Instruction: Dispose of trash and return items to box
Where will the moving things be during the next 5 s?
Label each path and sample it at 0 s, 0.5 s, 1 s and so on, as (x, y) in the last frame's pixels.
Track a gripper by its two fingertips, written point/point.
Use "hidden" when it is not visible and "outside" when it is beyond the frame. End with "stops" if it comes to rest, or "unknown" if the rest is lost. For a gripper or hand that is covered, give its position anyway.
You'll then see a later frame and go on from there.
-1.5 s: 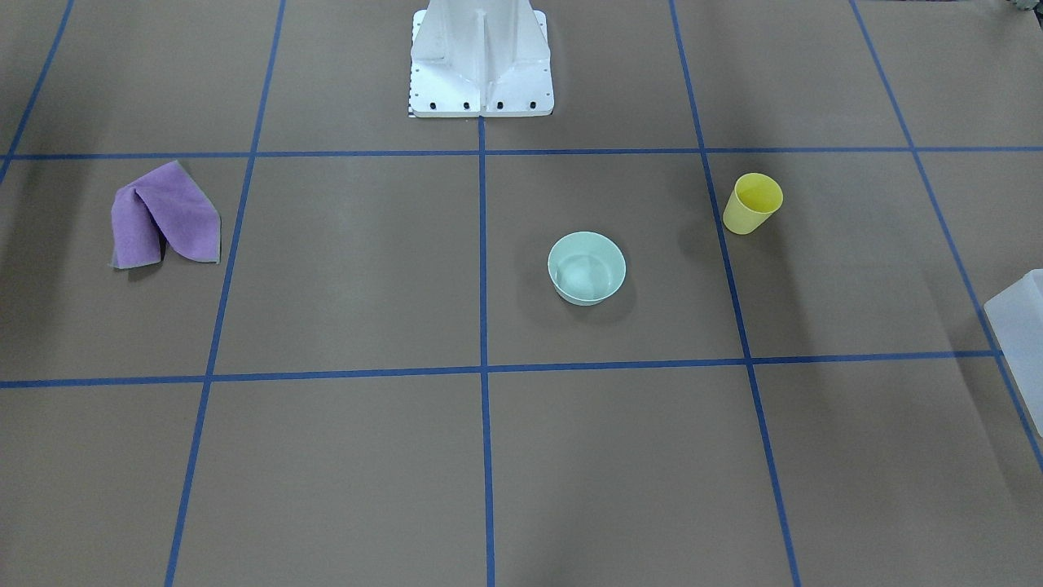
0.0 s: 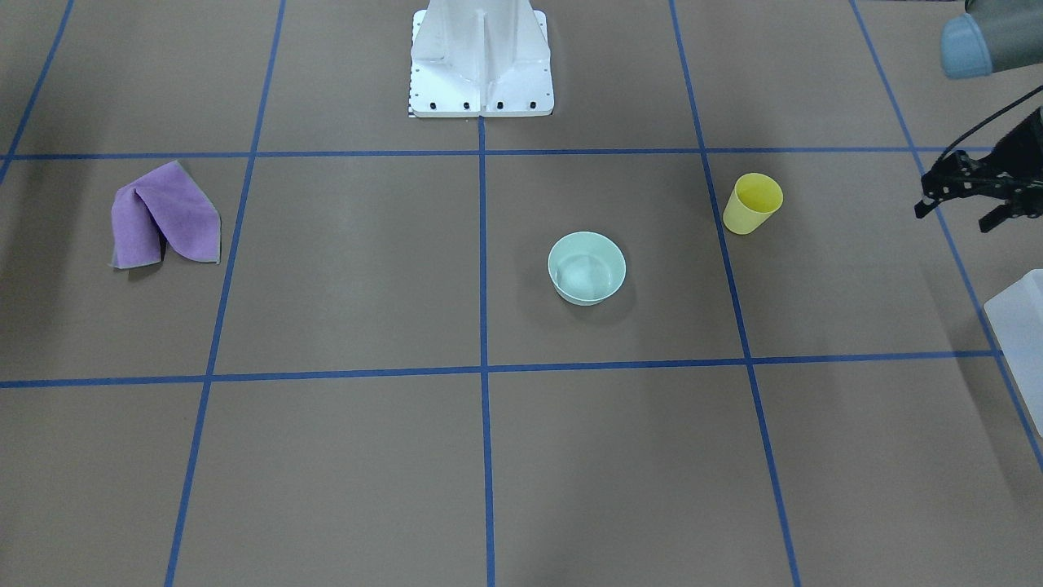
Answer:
yellow cup: (751, 202) (751, 202) (751, 202) (749, 202) (745, 202) (764, 203) (871, 209) (952, 214) hidden hidden hidden
robot's left gripper: (977, 229)/(917, 215) (872, 206)/(814, 198) (821, 200)/(765, 195) (807, 202)/(754, 199) (795, 209)/(754, 206) (760, 194)/(758, 194) (850, 189)/(848, 189) (1019, 238)/(1017, 238) outside outside outside
robot's right gripper: outside outside outside outside outside outside outside (18, 198)/outside (81, 202)/(14, 196) (94, 204)/(26, 198) (97, 205)/(29, 198)

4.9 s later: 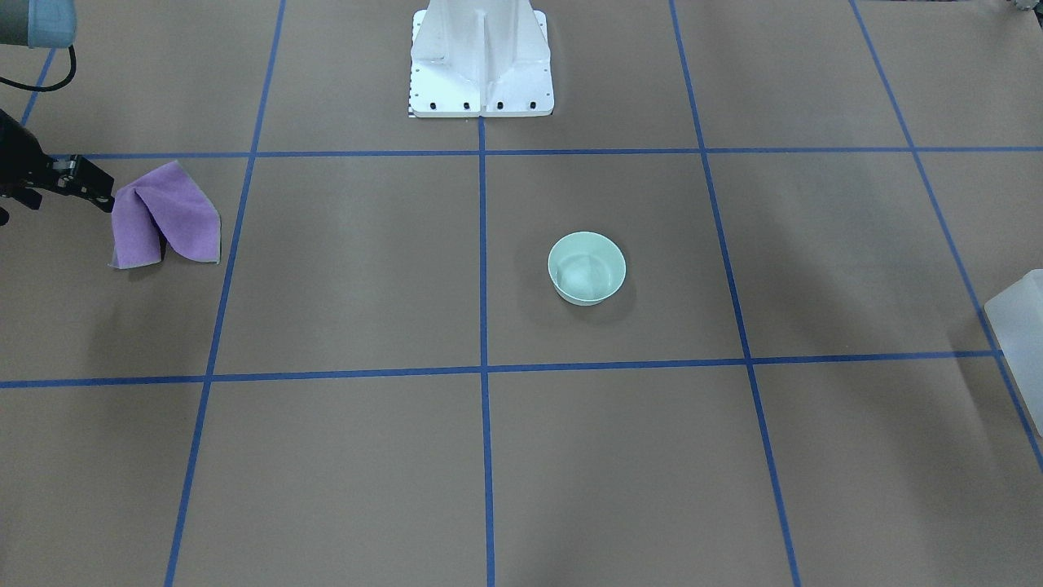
purple cloth: (165, 217) (165, 217) (165, 217) (162, 217) (149, 218) (137, 220) hidden hidden hidden hidden hidden
mint green bowl: (587, 267) (587, 267) (587, 267) (587, 267) (587, 267) (587, 267) (587, 267) (585, 268) (581, 270) (577, 272) (639, 277)
robot's left gripper: outside outside outside outside/(987, 319) (892, 285)/(835, 288) (781, 258)/(726, 264) (692, 245)/(639, 253) (661, 252)/(610, 261) (636, 260)/(597, 268) (611, 263)/(610, 264) (665, 267)/(664, 267)
robot's right gripper: (96, 204)/(28, 198) (113, 203)/(45, 198) (147, 200)/(82, 197) (160, 199)/(97, 196) (159, 205)/(105, 203) (113, 197)/(111, 197) outside outside outside outside outside

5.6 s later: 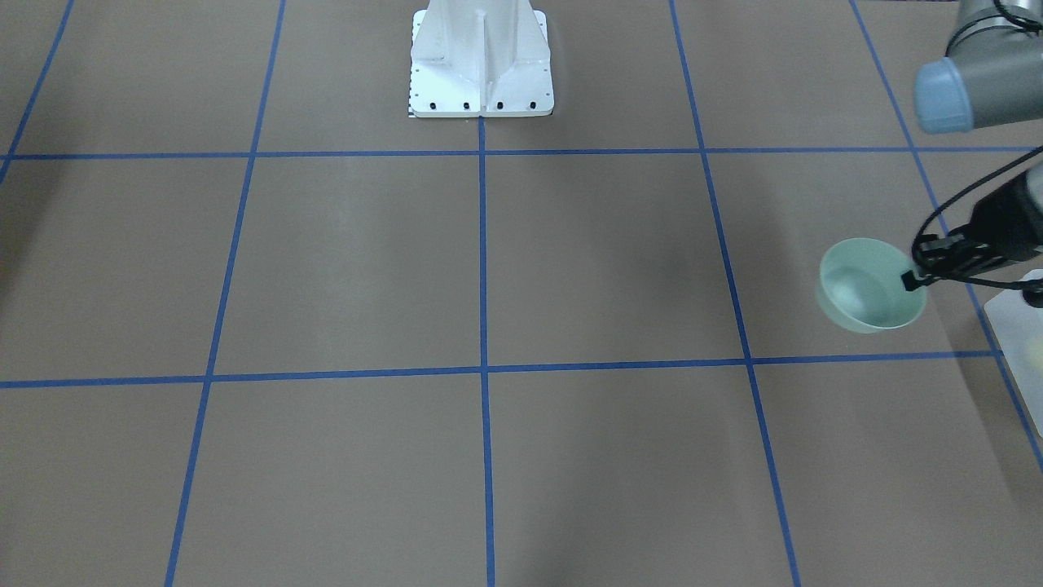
robot's left gripper: (899, 286)/(897, 286) outside outside outside outside outside outside outside outside outside outside/(992, 230)

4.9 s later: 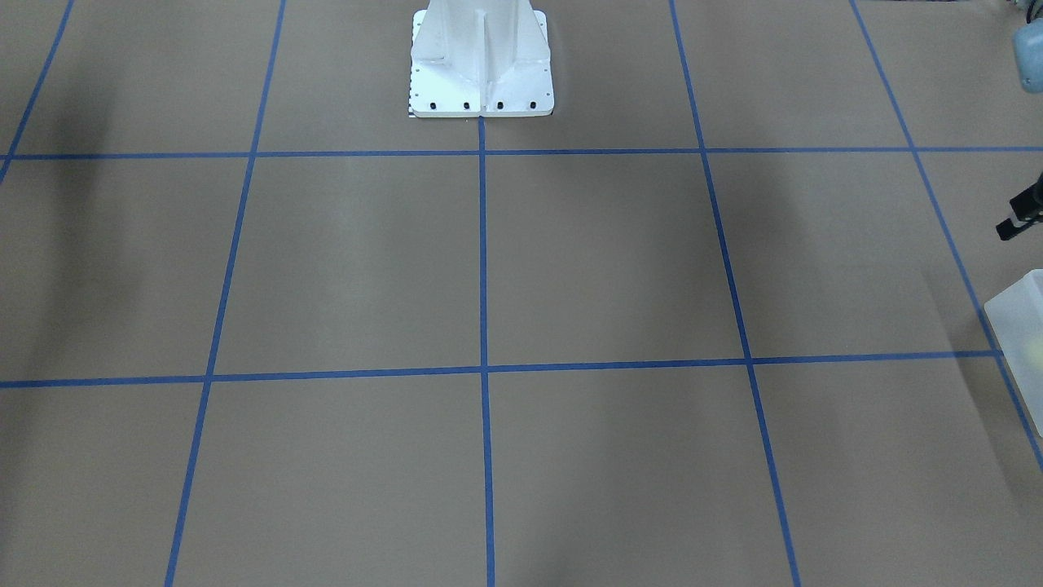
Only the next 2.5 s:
robot's left gripper: outside/(1002, 237) (1035, 214)/(976, 211) (1034, 204)/(971, 200) (1037, 208)/(973, 199) (1035, 205)/(972, 195) (1035, 193)/(974, 181)

